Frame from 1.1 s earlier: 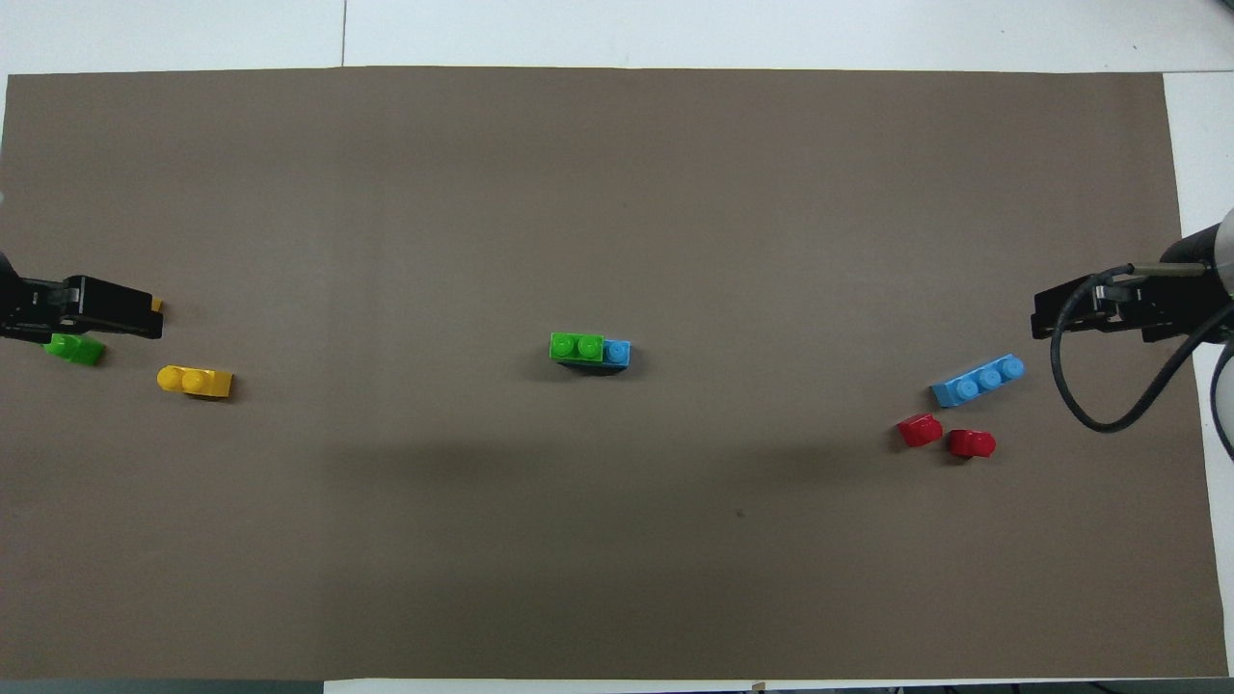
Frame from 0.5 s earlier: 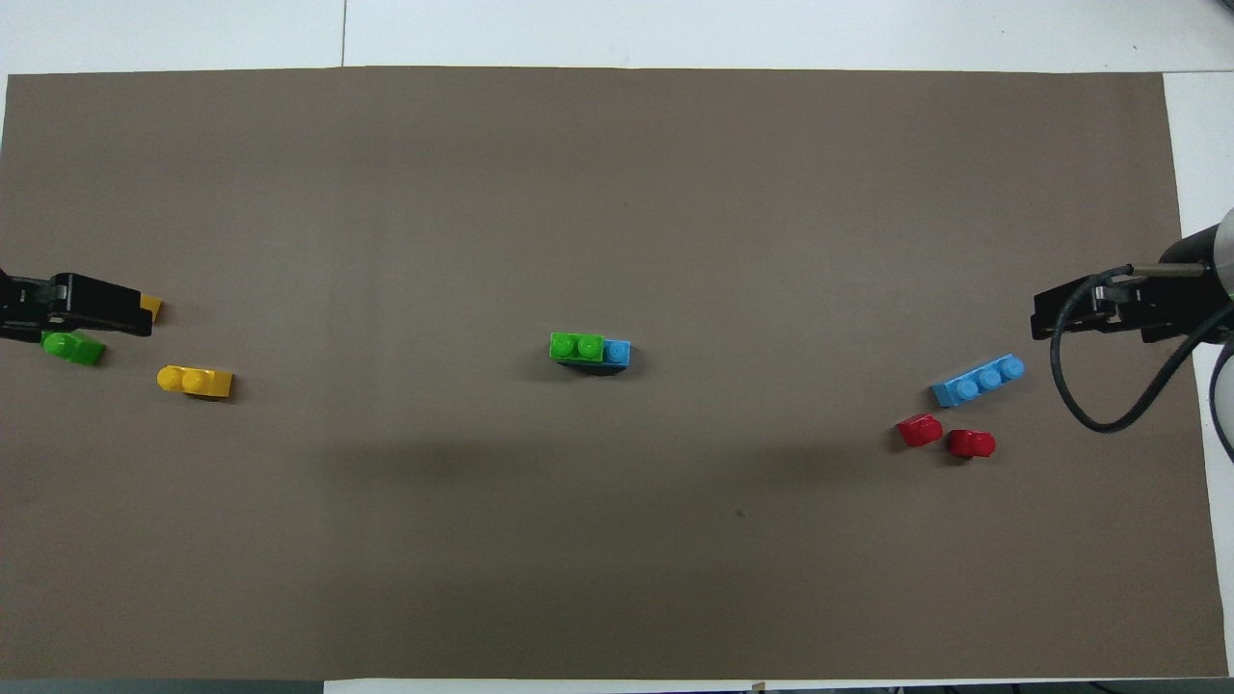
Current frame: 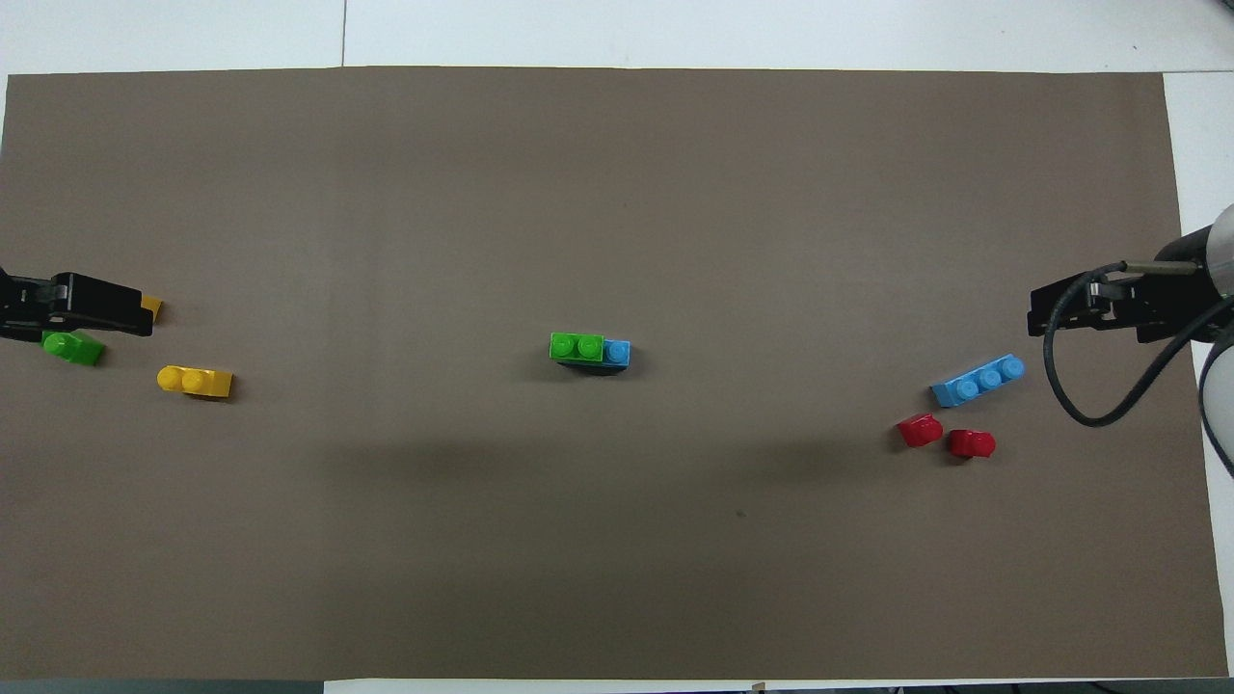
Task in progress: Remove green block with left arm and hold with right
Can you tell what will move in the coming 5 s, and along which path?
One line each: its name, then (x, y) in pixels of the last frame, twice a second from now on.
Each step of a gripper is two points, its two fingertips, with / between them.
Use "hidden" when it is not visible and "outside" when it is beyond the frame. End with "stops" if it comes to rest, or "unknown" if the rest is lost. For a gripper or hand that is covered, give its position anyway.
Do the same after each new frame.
green block: (577, 347) (577, 347) (577, 347) (577, 347) (577, 347) (577, 347) (577, 347) (577, 356) (576, 354) (564, 345) (518, 314)
robot's left gripper: (137, 321)/(33, 327) (216, 296)/(120, 333) (334, 280)/(276, 355) (440, 278)/(431, 362) (508, 284)/(516, 360) (537, 305)/(548, 376) (554, 316)/(563, 386) (555, 315)/(564, 384) (556, 329)/(560, 368) (559, 335)/(561, 363) (500, 299)/(502, 328)
robot's right gripper: (1101, 334)/(1005, 302) (884, 353)/(849, 270) (756, 357)/(749, 277) (695, 378)/(693, 310) (665, 389)/(663, 319) (635, 394)/(635, 326) (628, 390)/(627, 336) (625, 375)/(625, 351) stops

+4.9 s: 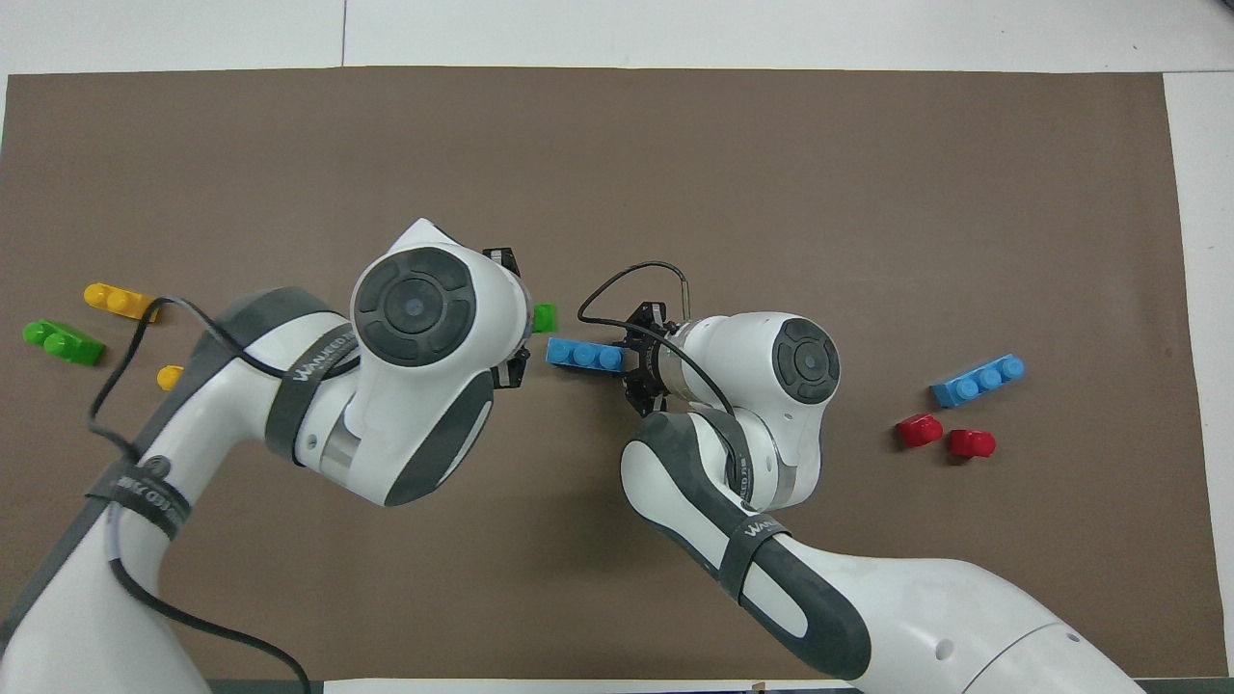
green block: (524, 316) (434, 302) (286, 289) (224, 285) (230, 285) (240, 285) stops
long blue block: (586, 355) (668, 348) (846, 334) (900, 331) (896, 331) stops
robot's left gripper: (518, 307)/(521, 335) (381, 266)/(380, 297) (257, 257)/(248, 286) (213, 262)/(200, 286) (229, 264)/(216, 286) (237, 266)/(224, 288) (246, 242)/(212, 290) (236, 226)/(184, 278) (192, 236)/(114, 273) (146, 284)/(50, 306) (133, 333)/(29, 347)
robot's right gripper: (620, 371)/(620, 346) (677, 340)/(674, 315) (894, 325)/(887, 300) (930, 341)/(923, 318) (923, 337)/(917, 314) (924, 344)/(913, 301) (960, 334)/(930, 269) (1051, 344)/(983, 293) (1109, 367)/(1010, 348) (1149, 328)/(1044, 325) (1151, 325)/(1046, 324)

